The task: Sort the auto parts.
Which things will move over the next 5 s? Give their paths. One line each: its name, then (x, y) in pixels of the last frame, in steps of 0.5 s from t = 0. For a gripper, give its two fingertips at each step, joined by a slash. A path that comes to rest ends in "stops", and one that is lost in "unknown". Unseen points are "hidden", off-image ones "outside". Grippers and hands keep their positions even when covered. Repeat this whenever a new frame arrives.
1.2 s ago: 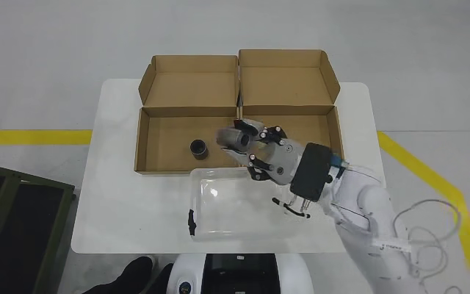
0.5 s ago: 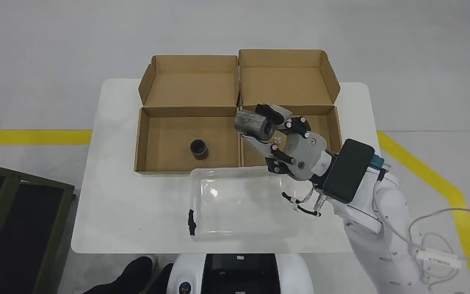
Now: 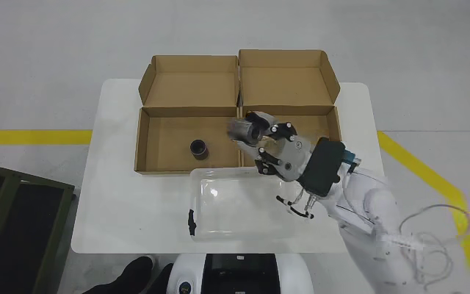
silver metal cylindrical bushing: (243, 132) (225, 146) (215, 149) (216, 149) (218, 149) stops
robot's right gripper: (235, 136)/(246, 116) (213, 151)/(220, 135) (203, 160)/(209, 147) (208, 149)/(214, 138) (210, 147)/(215, 136) (211, 149)/(216, 139) (212, 151)/(216, 141) (210, 154)/(218, 135) (202, 146)/(215, 119) (220, 158)/(250, 114) (262, 170)/(305, 131)

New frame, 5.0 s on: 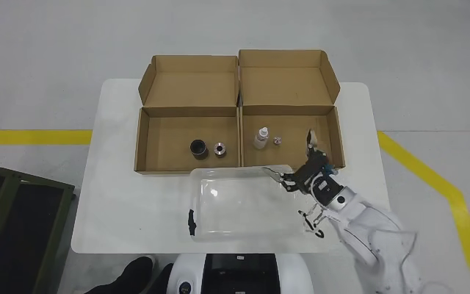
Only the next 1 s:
robot's right gripper: (262, 170)/(305, 131) (304, 185)/(356, 153) (323, 189)/(379, 162)

